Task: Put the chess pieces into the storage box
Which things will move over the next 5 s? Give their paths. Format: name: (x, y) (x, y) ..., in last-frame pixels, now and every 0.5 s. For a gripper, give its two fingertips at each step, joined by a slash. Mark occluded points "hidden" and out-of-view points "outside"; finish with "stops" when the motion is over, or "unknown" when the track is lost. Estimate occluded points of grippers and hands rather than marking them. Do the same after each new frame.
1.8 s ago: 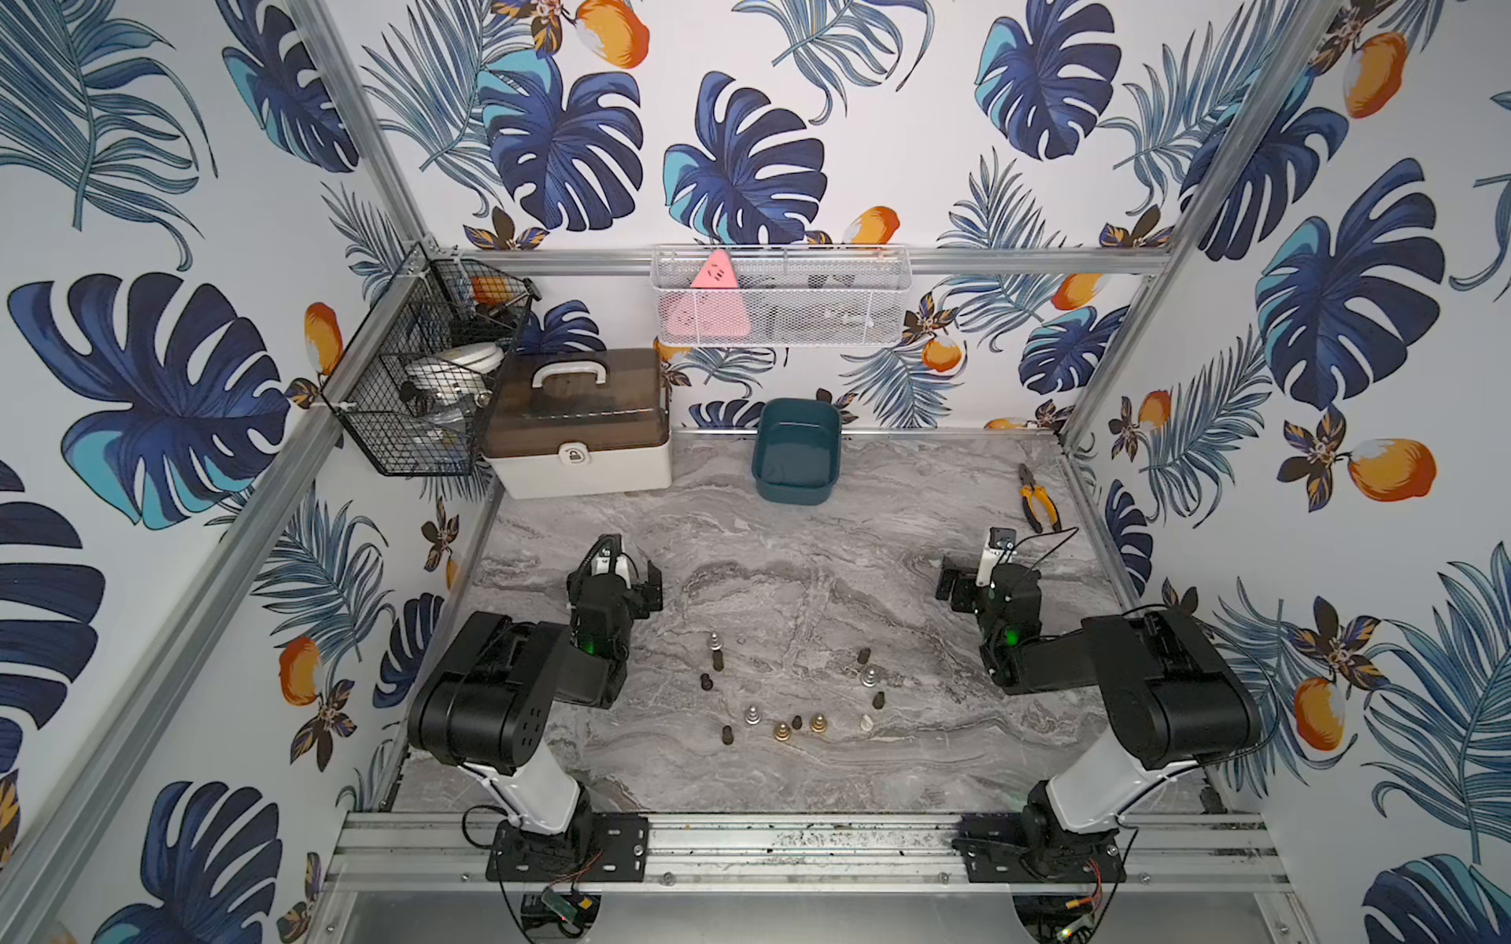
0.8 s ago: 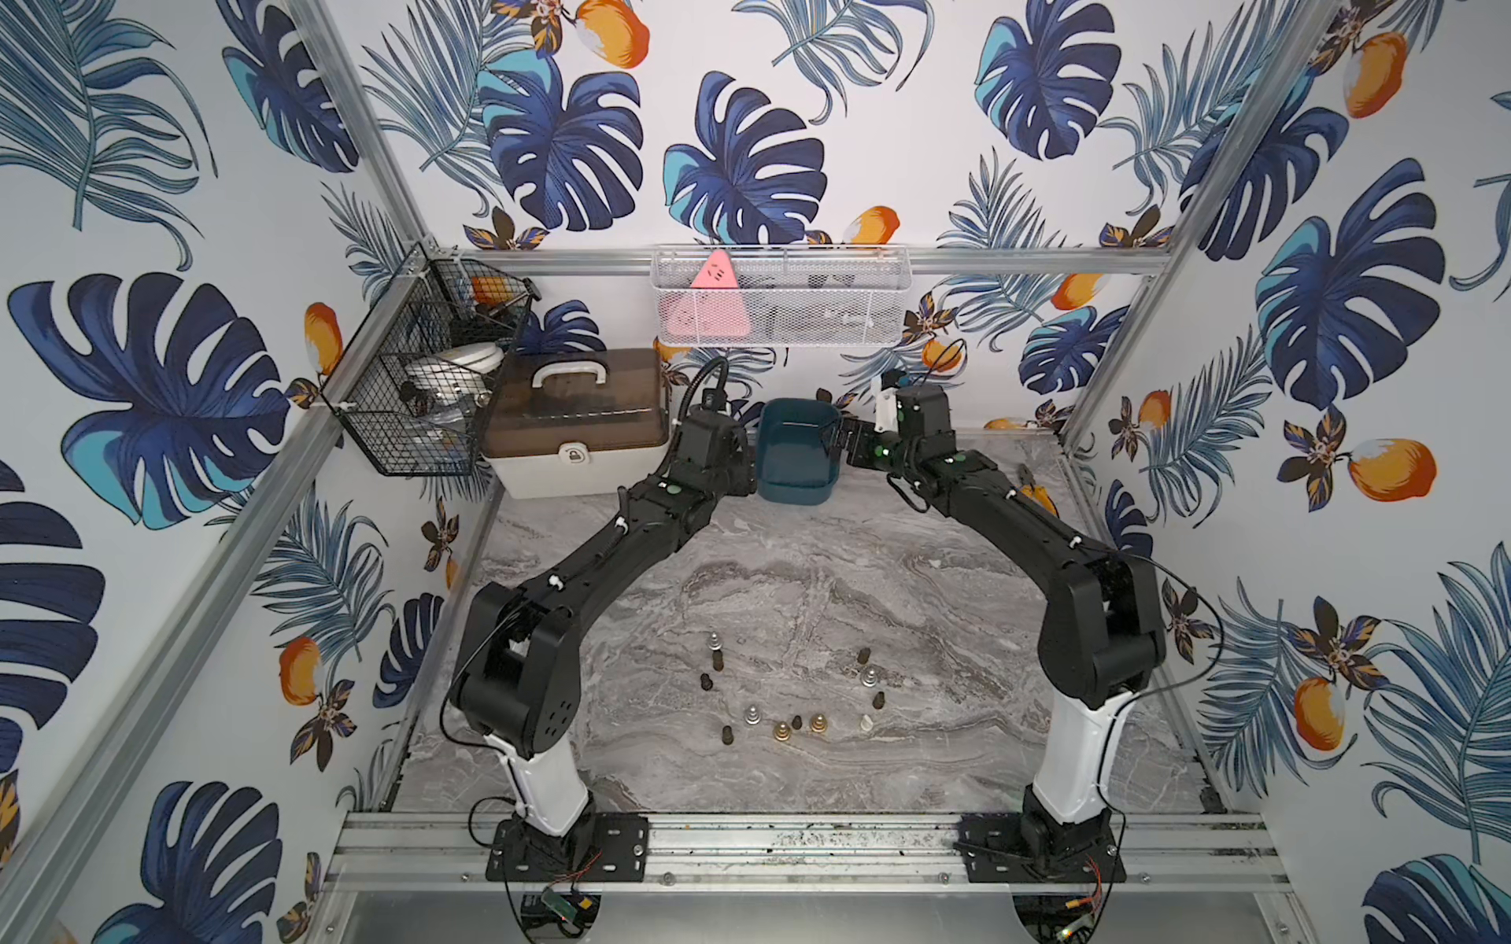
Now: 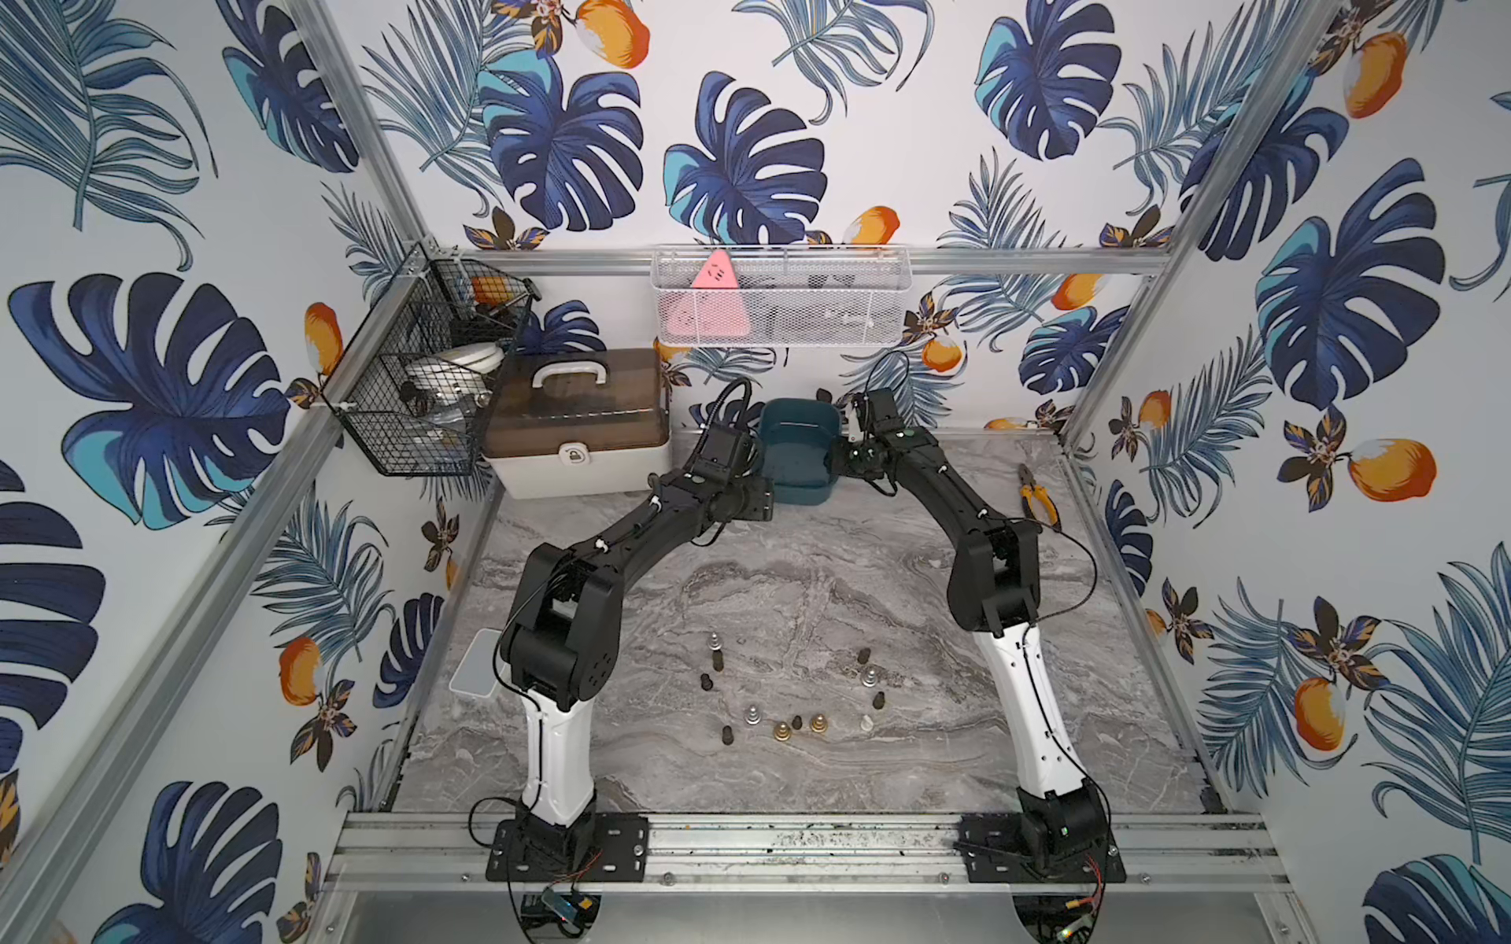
teal storage box: (798, 451) (791, 455) (791, 467) (800, 514) (789, 576) (794, 594) stops
robot's left gripper: (729, 495)/(769, 497) (721, 494)/(761, 496) (695, 508)/(736, 503) (666, 578)/(710, 571) (644, 606)/(688, 600) (646, 624)/(690, 621) (649, 622)/(694, 620) (653, 604)/(697, 600) (685, 607)/(720, 609) (689, 630)/(720, 633) (702, 636)/(730, 639)
robot's right gripper: (823, 459)/(844, 462) (826, 465)/(833, 466) (832, 476)/(836, 477) (846, 532)/(850, 533) (838, 592)/(843, 593) (845, 618)/(849, 619) (839, 622)/(845, 623) (833, 609)/(857, 614) (822, 603)/(877, 594) (820, 615)/(866, 596) (818, 623)/(858, 600)

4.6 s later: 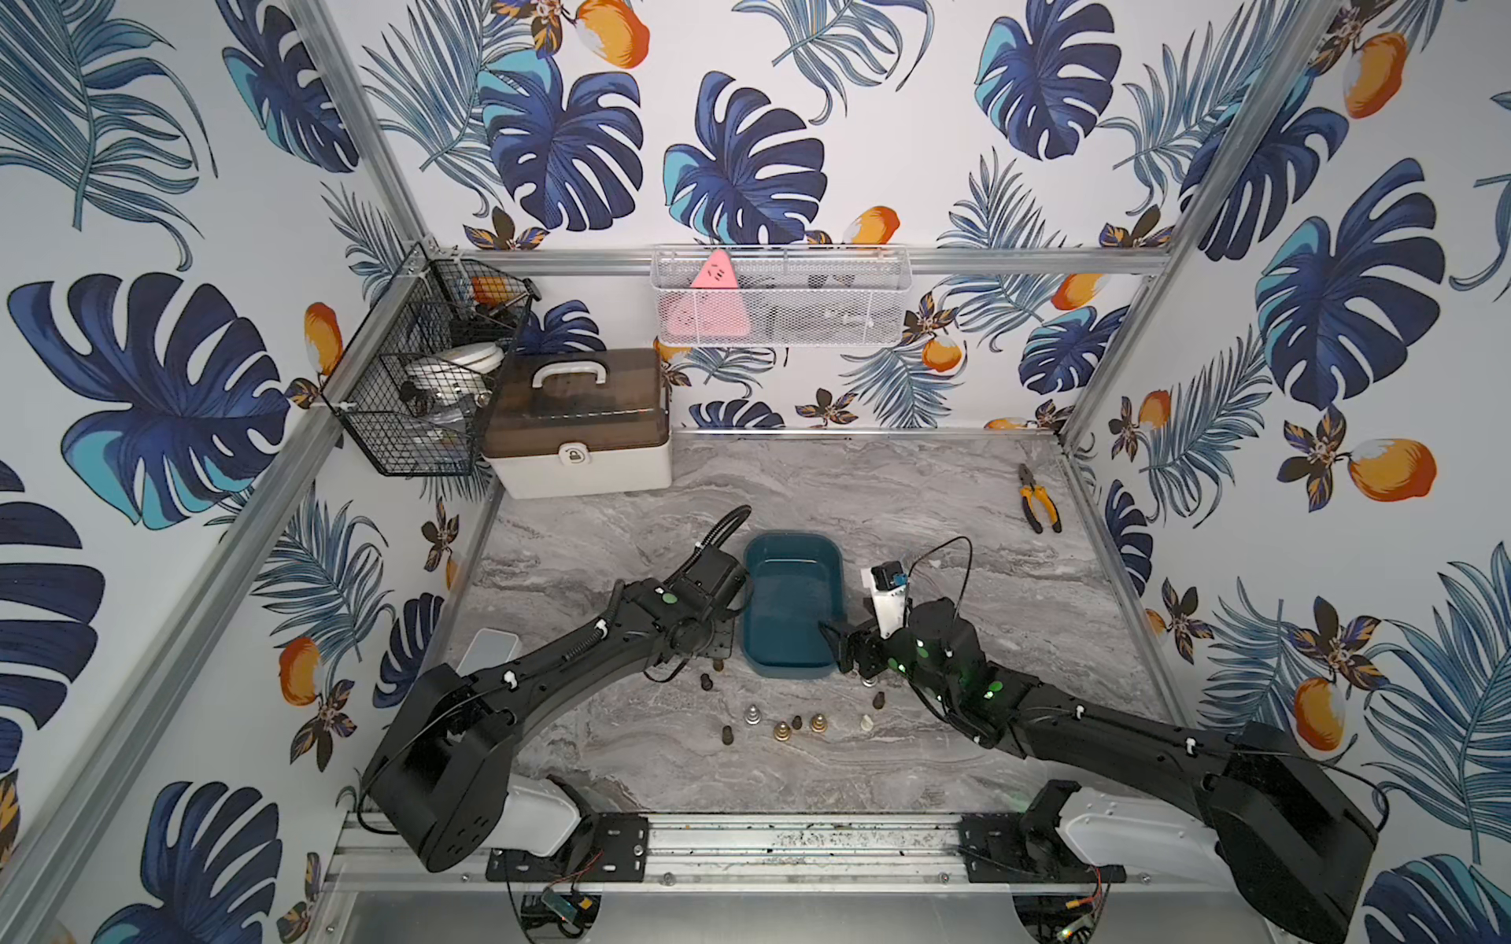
robot's left gripper: (691, 632)/(721, 635) (703, 637)/(730, 641) (705, 646)/(723, 648) (713, 643)/(720, 644) (711, 629)/(731, 632) (708, 624)/(729, 628) (707, 633)/(723, 635) (711, 629)/(720, 630) (751, 563)/(760, 564) (777, 564)/(785, 566) (768, 566)/(776, 567)

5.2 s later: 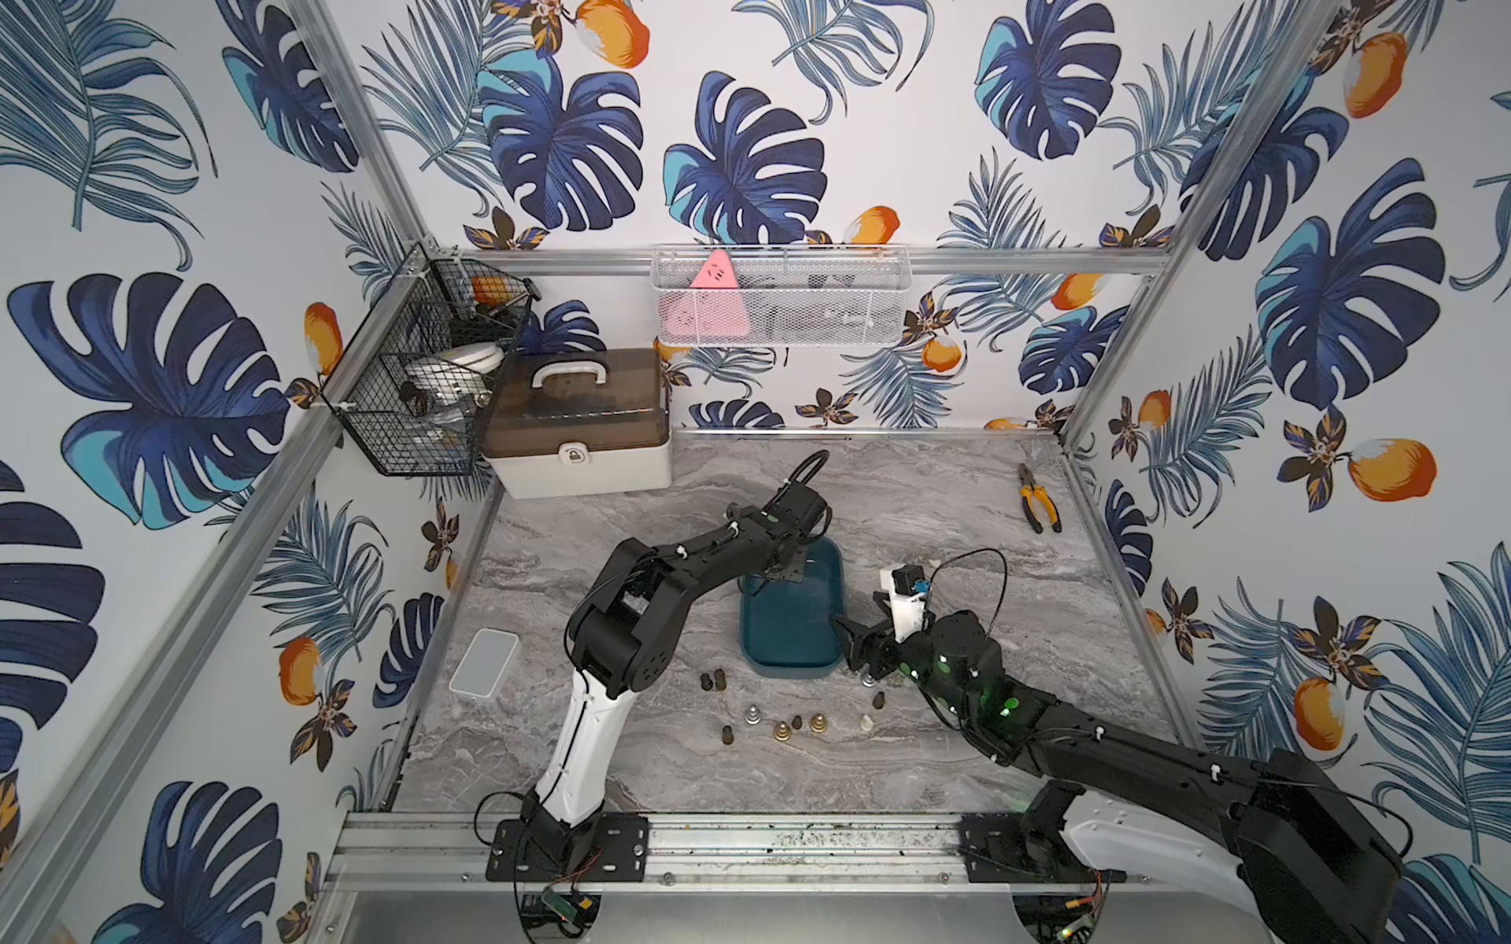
robot's left gripper: (770, 563)/(777, 565) (760, 563)/(779, 566) (761, 540)/(786, 543) (721, 605)/(746, 609) (698, 660)/(723, 665) (712, 655)/(734, 660) stops
robot's right gripper: (830, 617)/(873, 597) (829, 618)/(873, 597) (826, 621)/(870, 598) (800, 644)/(834, 612) stops

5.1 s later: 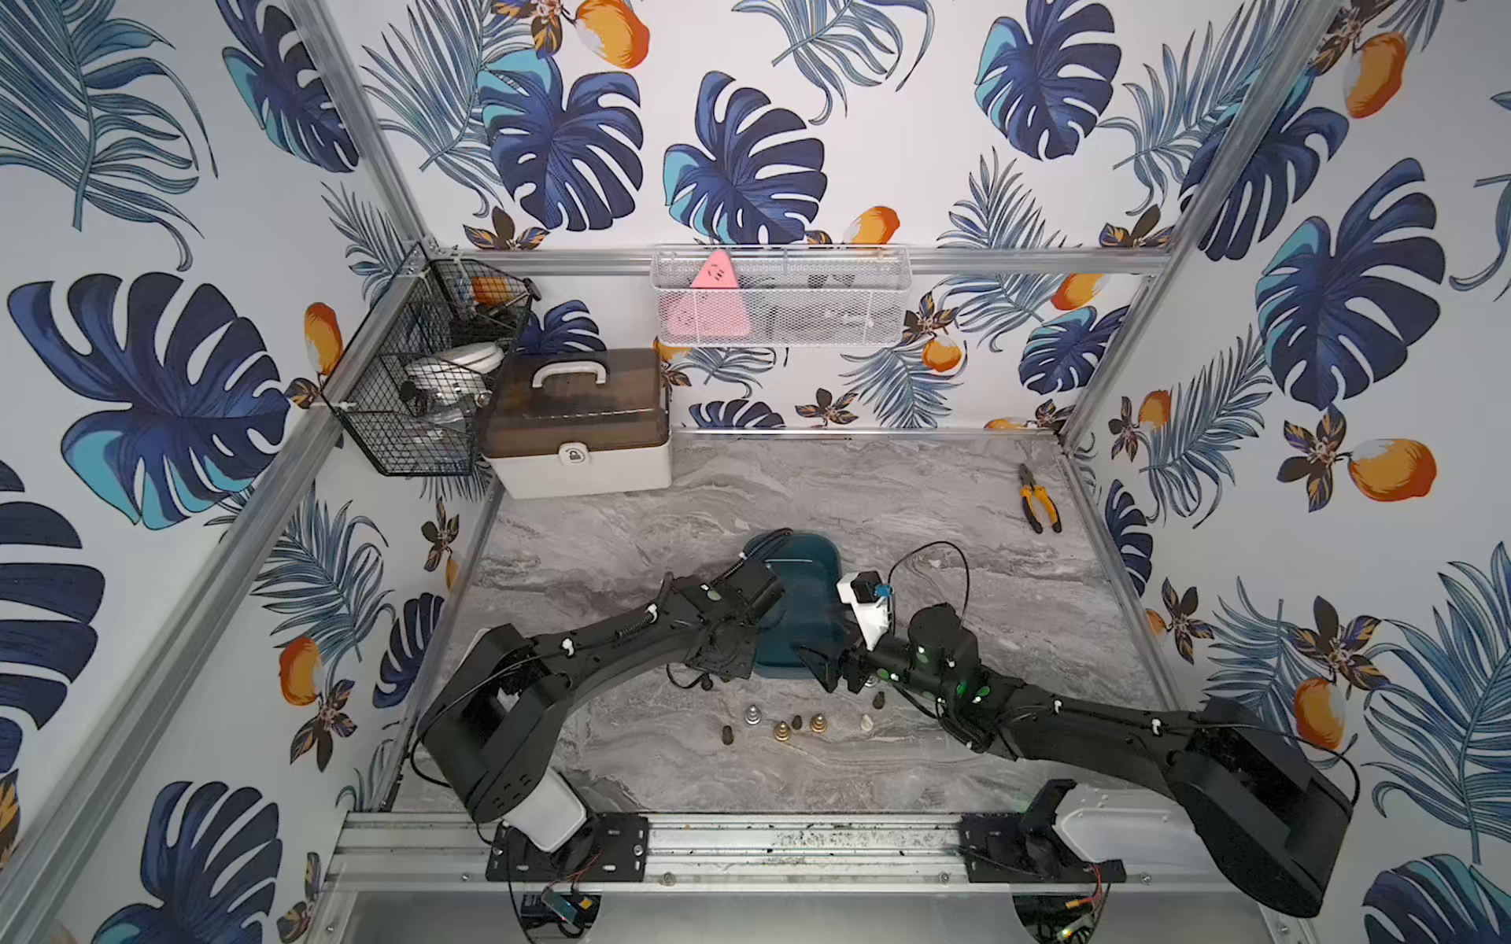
robot's left gripper: (718, 659)/(729, 661) (747, 584)/(759, 587) (815, 543)/(825, 546) (794, 555)/(804, 558) (795, 554)/(804, 557) (790, 552)/(799, 556) (784, 551)/(793, 555) (783, 555)/(793, 559) (785, 556)/(800, 563) (782, 551)/(804, 560) (768, 532)/(800, 541)
robot's right gripper: (791, 645)/(823, 610) (804, 639)/(839, 607) (842, 606)/(890, 591) (856, 606)/(905, 593) (851, 607)/(904, 590) (849, 608)/(903, 592) (848, 608)/(901, 591) (847, 608)/(900, 591) (847, 607)/(900, 591) (844, 604)/(897, 588) (885, 560)/(937, 567)

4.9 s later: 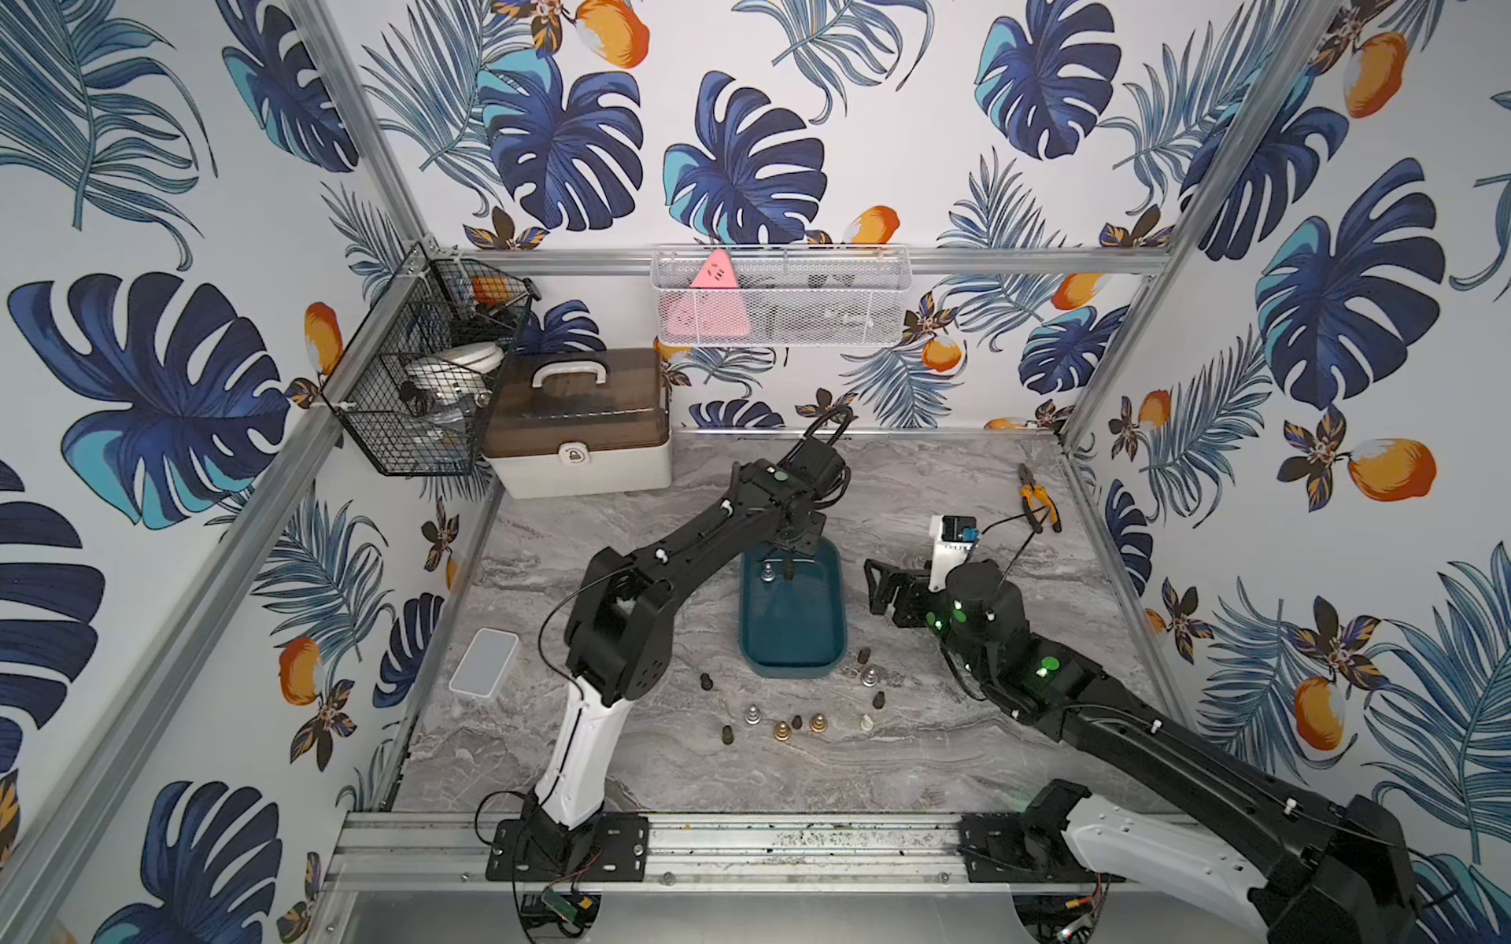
robot's left gripper: (774, 531)/(804, 541) (742, 578)/(776, 591) (737, 618)/(768, 634) stops
robot's right gripper: (867, 563)/(925, 565) (882, 609)/(907, 613) (855, 647)/(882, 645) (849, 649)/(873, 648) (853, 648)/(870, 647) (853, 651)/(870, 649) (855, 652)/(868, 651) (856, 644)/(867, 643) (831, 573)/(842, 572) (805, 564)/(815, 563) (804, 572)/(814, 570)

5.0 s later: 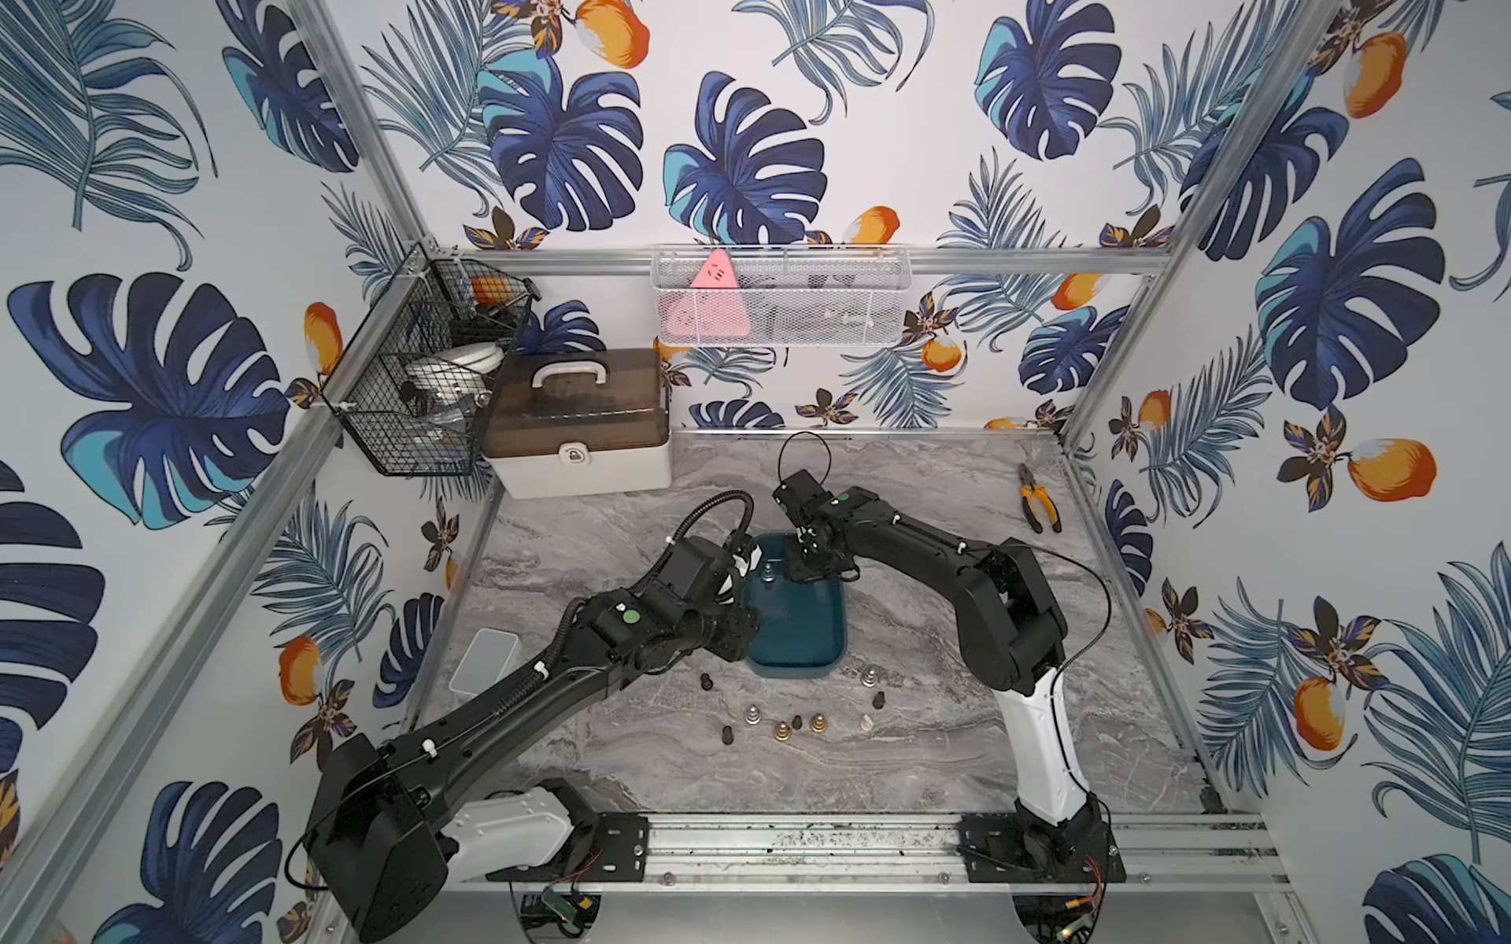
robot's left gripper: (731, 609)/(762, 625) (730, 609)/(762, 625) (730, 609)/(762, 626) (728, 609)/(761, 625) (702, 637)/(734, 644) (692, 661)/(720, 667) (694, 672)/(719, 677) (697, 671)/(716, 675) (699, 673)/(712, 675) (701, 670)/(710, 672) (733, 595)/(743, 596)
robot's right gripper: (804, 572)/(814, 570) (804, 569)/(814, 566) (800, 570)/(818, 565) (797, 543)/(826, 538) (805, 636)/(830, 623) (791, 657)/(811, 633) (785, 663)/(808, 631) (785, 667)/(813, 630) (782, 663)/(813, 625) (782, 663)/(815, 624) (811, 644)/(856, 610)

